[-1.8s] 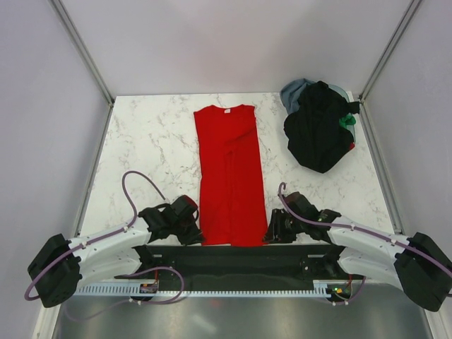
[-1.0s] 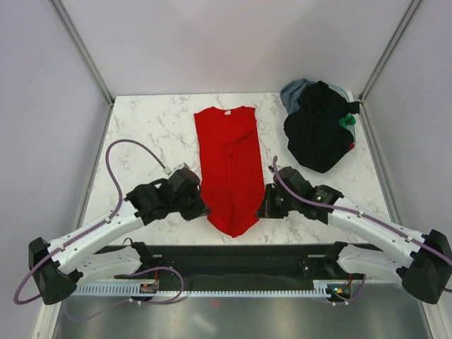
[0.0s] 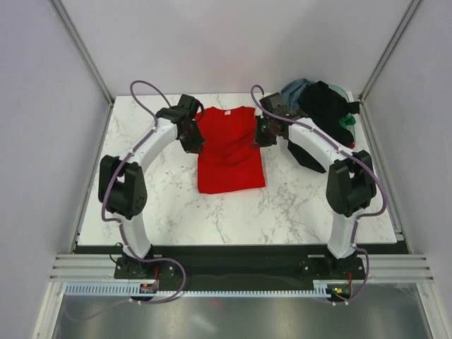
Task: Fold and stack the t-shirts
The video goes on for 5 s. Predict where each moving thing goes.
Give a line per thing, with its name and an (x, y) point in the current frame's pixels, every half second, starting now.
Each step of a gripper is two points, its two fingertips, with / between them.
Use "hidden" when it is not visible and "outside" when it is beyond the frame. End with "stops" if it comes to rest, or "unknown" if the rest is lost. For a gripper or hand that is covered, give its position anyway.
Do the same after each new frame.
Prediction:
red t-shirt: (229, 150) (229, 148) (229, 148) (229, 148) (229, 149) (230, 150) (231, 162) (231, 173) (232, 171) (231, 165) (229, 163)
robot's left gripper: (202, 152)/(202, 152) (204, 144)/(208, 142) (184, 155)/(194, 150) (190, 192)/(203, 185) (198, 191)/(207, 186) (204, 188)/(204, 188) (205, 196)/(205, 196) (198, 196)/(198, 196) (194, 163)/(194, 163) (192, 150)/(192, 150) (181, 150)/(192, 144)
robot's right gripper: (254, 146)/(254, 146) (252, 142)/(262, 145) (259, 142)/(273, 146) (262, 181)/(274, 185) (260, 184)/(268, 187) (264, 187)/(264, 187) (270, 192)/(270, 192) (277, 193)/(277, 193) (271, 154)/(271, 154) (263, 140)/(263, 140) (256, 133)/(269, 136)

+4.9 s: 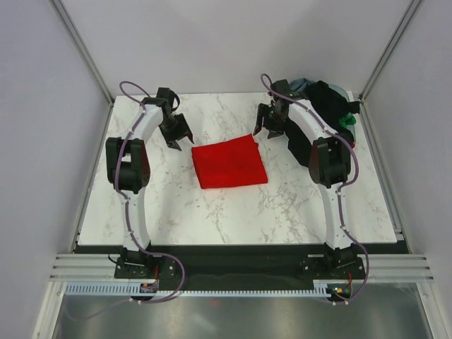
red t-shirt: (229, 163) (229, 163) (231, 162) (228, 166) (227, 168) (229, 169) (233, 172) (234, 172) (231, 168) (204, 148) (172, 131)
robot's left gripper: (182, 149)/(194, 143) (189, 178)/(201, 171) (206, 181)/(216, 177) (206, 187)/(206, 187) (191, 181)/(202, 176) (208, 196)/(214, 194) (187, 197)/(199, 195) (196, 181)/(208, 178) (210, 184)/(219, 181) (188, 166)/(196, 163) (137, 138)/(146, 134)
robot's right gripper: (255, 134)/(268, 137) (255, 154)/(269, 157) (261, 175)/(275, 177) (262, 181)/(276, 183) (256, 174)/(265, 176) (253, 185)/(257, 187) (257, 188)/(263, 190) (252, 180)/(267, 180) (267, 182)/(285, 181) (270, 192)/(289, 189) (267, 196)/(285, 195)

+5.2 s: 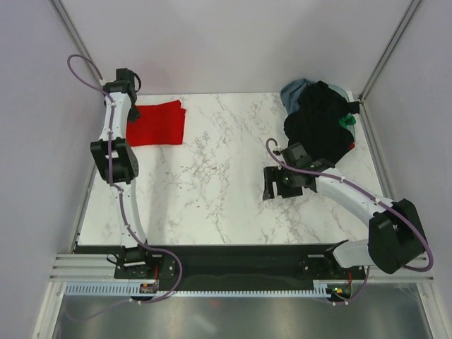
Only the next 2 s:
red t-shirt: (155, 124) (155, 124) (154, 124) (139, 118) (135, 117)
robot's left gripper: (122, 128)/(132, 123) (164, 123)/(173, 119) (173, 138)/(181, 135) (153, 133)/(161, 129) (154, 109)/(164, 102)
robot's right gripper: (264, 198)/(282, 196) (262, 198)/(280, 197) (266, 203)/(284, 202) (265, 206)/(284, 206) (259, 210)/(278, 208)

